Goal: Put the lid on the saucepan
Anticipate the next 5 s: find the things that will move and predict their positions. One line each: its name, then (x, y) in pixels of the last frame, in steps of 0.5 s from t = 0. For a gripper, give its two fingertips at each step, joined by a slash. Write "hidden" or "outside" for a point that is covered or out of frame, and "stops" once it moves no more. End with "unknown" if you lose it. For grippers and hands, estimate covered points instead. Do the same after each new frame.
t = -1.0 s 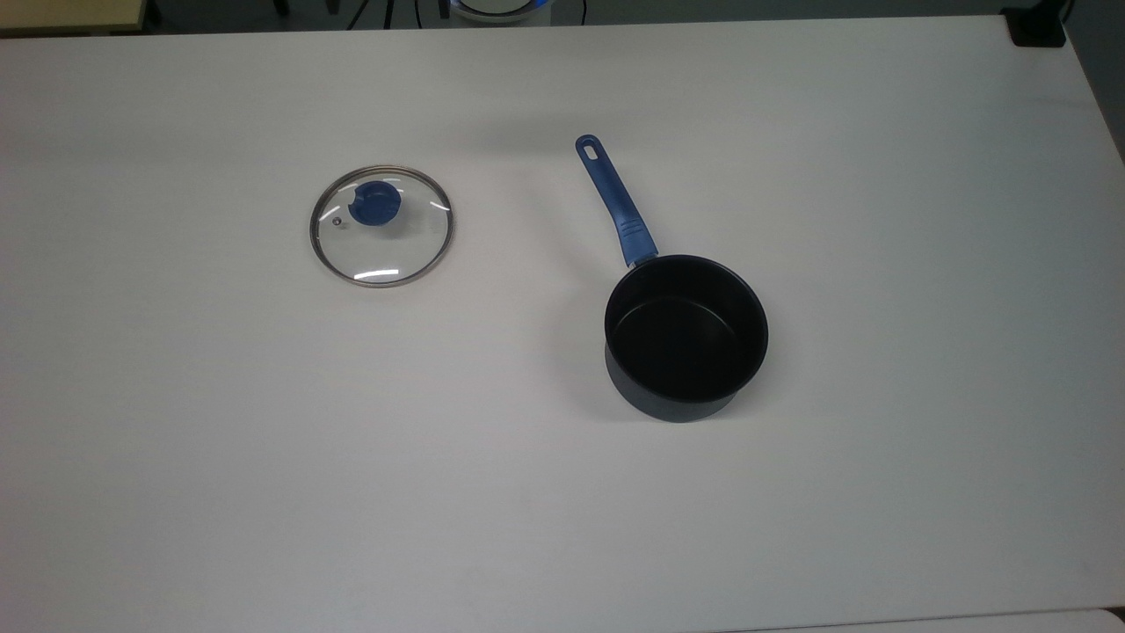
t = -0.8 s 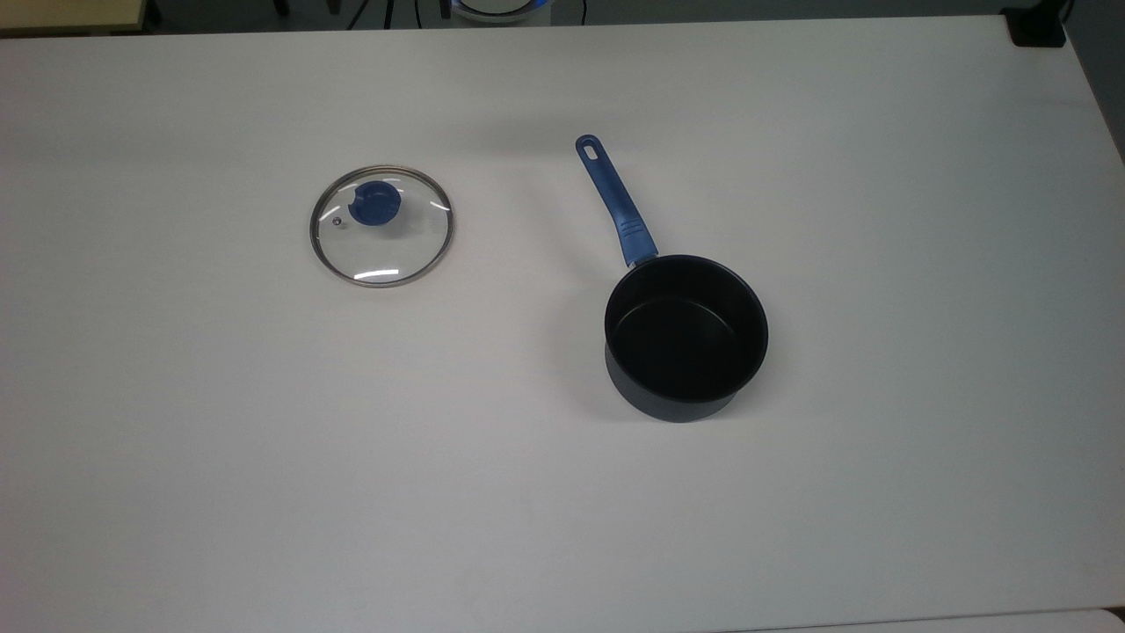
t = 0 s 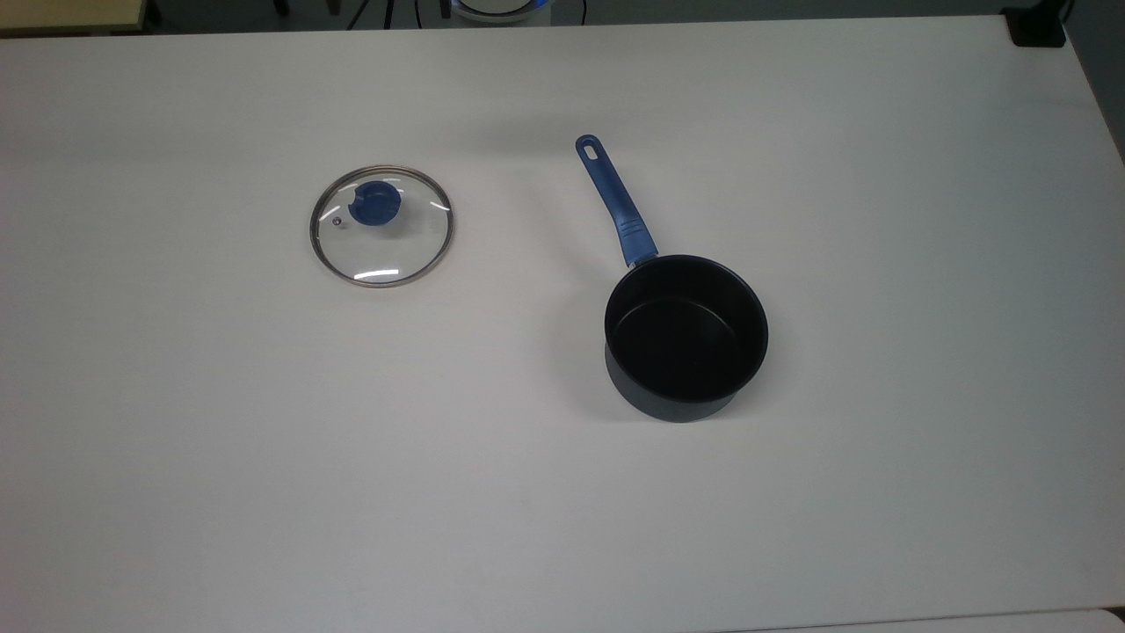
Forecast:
glass lid with blue knob: (381, 225) (381, 225) (381, 225) (381, 225) (383, 224) (390, 215) (458, 216) (623, 253) (669, 309) (679, 330) (680, 332)
gripper: (341, 9)/(442, 13) (319, 71)/(411, 67) (338, 165)/(417, 173) (330, 187)/(404, 201) (348, 209)/(397, 220) (358, 201)/(403, 211) (409, 168)/(464, 180) (601, 214)/(655, 231) (643, 282)/(694, 303) (659, 303)/(709, 324) (620, 262)/(704, 299)

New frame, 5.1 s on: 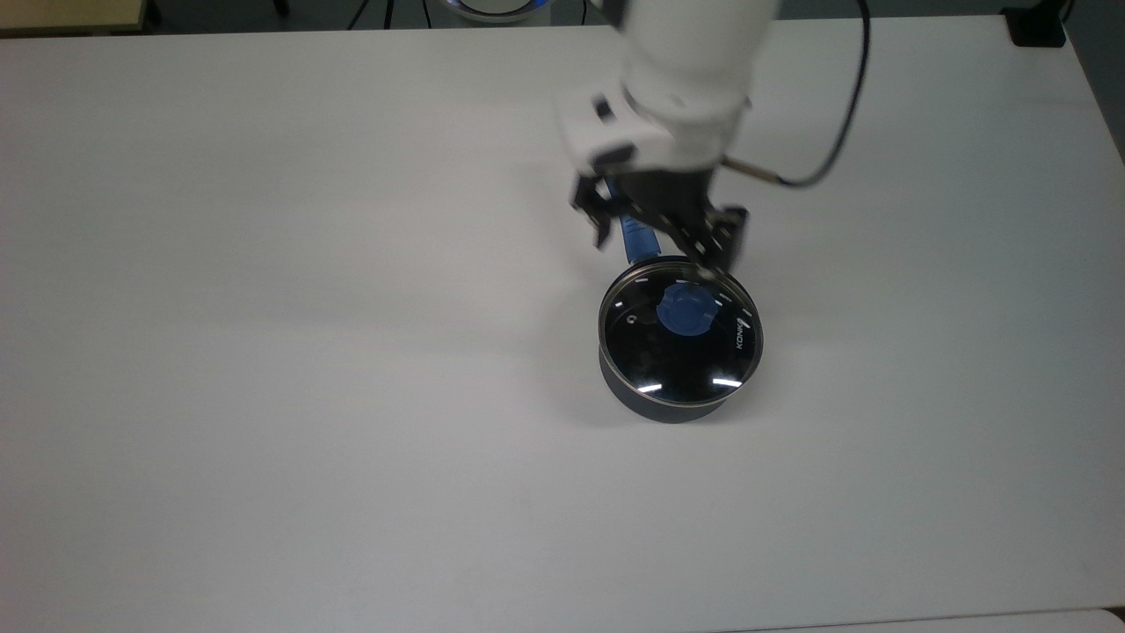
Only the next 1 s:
gripper: (604, 243)/(688, 283) (483, 64)/(572, 101) outside

